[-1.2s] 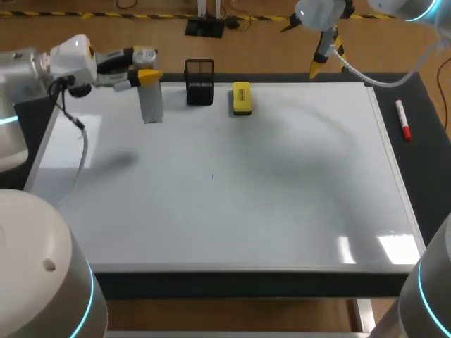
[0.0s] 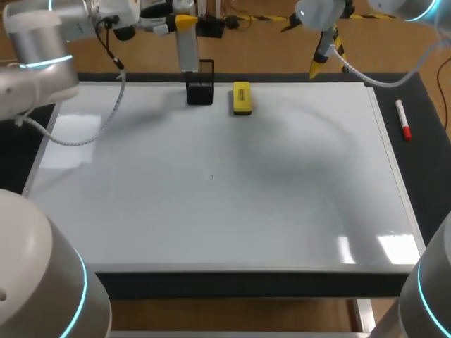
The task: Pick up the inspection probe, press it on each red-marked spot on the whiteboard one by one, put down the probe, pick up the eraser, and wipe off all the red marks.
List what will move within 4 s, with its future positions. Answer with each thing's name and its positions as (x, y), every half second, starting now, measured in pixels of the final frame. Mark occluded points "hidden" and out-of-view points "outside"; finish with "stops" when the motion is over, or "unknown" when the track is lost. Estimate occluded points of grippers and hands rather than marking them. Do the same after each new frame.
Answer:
gray cylindrical inspection probe: (186, 35) (190, 37) (194, 39) (197, 44) (199, 52) (199, 60) (198, 64) stops
robot's left gripper: (191, 8) (196, 9) (197, 13) (202, 18) (204, 28) (203, 37) (201, 43) (201, 43) (198, 40)

